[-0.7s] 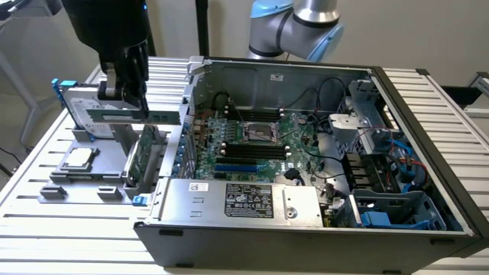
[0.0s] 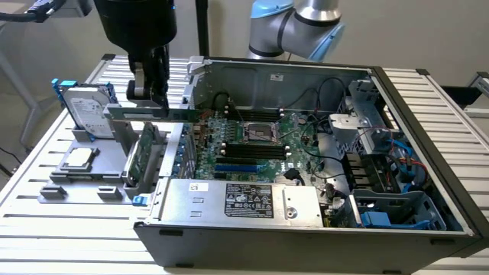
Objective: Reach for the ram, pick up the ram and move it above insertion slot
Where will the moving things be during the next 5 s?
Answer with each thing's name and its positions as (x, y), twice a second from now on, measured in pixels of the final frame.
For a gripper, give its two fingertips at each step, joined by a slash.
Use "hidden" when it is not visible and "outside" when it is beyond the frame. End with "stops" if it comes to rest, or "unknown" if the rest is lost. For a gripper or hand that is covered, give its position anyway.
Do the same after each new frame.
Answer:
green RAM stick: (154, 115) (170, 113) (185, 112) (200, 112) (214, 109) (226, 106) (234, 102) (241, 97) (245, 93) (249, 90) (252, 89)
gripper: (166, 114)/(165, 115) (181, 113)/(181, 114) (196, 112)/(196, 113) (211, 111)/(211, 112) (226, 109)/(226, 111) (236, 106)/(237, 108) (245, 103)/(245, 104) (252, 98)/(252, 100) (256, 93)/(256, 94) (258, 90)/(259, 91) (261, 89)/(262, 90)

